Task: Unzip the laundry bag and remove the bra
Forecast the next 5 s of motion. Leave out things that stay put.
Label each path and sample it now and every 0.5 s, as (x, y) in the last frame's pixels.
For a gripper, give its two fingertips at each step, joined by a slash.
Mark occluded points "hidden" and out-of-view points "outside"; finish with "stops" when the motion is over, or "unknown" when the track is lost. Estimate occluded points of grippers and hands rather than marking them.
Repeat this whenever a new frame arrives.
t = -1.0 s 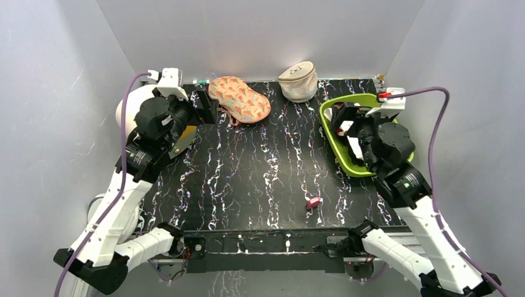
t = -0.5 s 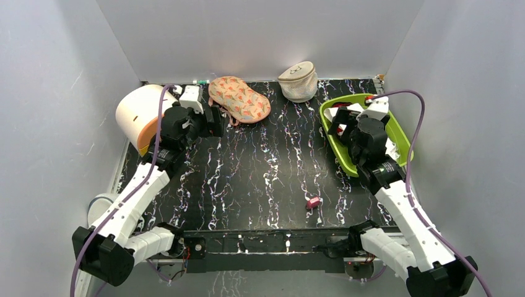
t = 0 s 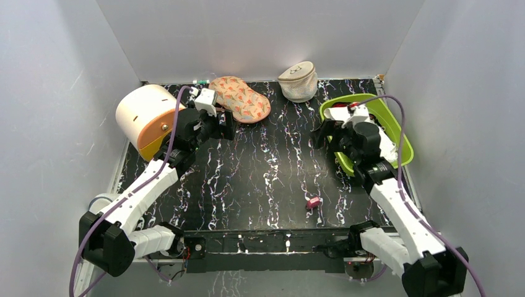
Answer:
peach floral laundry bag: (240, 100) (240, 100) (240, 100) (243, 108) (256, 139) (250, 155) (250, 155) (250, 157) (245, 165) (233, 175) (231, 176)
robot's left gripper: (214, 115)/(237, 121) (214, 112)/(236, 119) (214, 112)/(236, 119) (214, 112)/(237, 119) (219, 115)/(241, 121) (222, 116)/(243, 123) (250, 139)/(269, 147) (255, 153)/(271, 163) (238, 167)/(254, 179) (241, 154)/(262, 162) (255, 150)/(271, 155)
robot's right gripper: (311, 133)/(332, 133) (261, 126)/(277, 129) (243, 103)/(258, 108) (238, 114)/(254, 117) (241, 167)/(258, 166) (231, 162)/(245, 160) (284, 146)/(305, 145) (291, 150)/(313, 150) (299, 152)/(320, 152) (298, 155)/(320, 153) (317, 146)/(339, 144)

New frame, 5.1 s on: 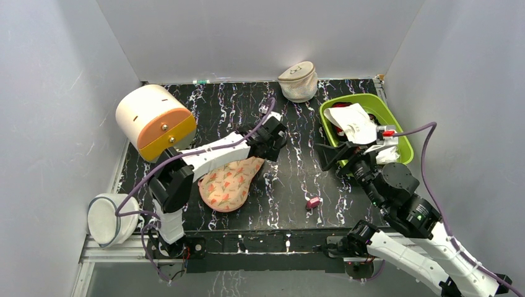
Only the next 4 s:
robot's left gripper: (252, 149)/(270, 154) (261, 157)/(268, 161) (260, 158)/(260, 158) (256, 155)/(256, 155) stops
robot's right gripper: (315, 145)/(337, 143) (325, 148)/(348, 147) (329, 150)/(352, 149) (324, 150)/(347, 150) (292, 164)/(314, 159) (271, 170)/(278, 166) (264, 160)/(266, 157) (261, 156)/(261, 155) (261, 157)/(261, 157)

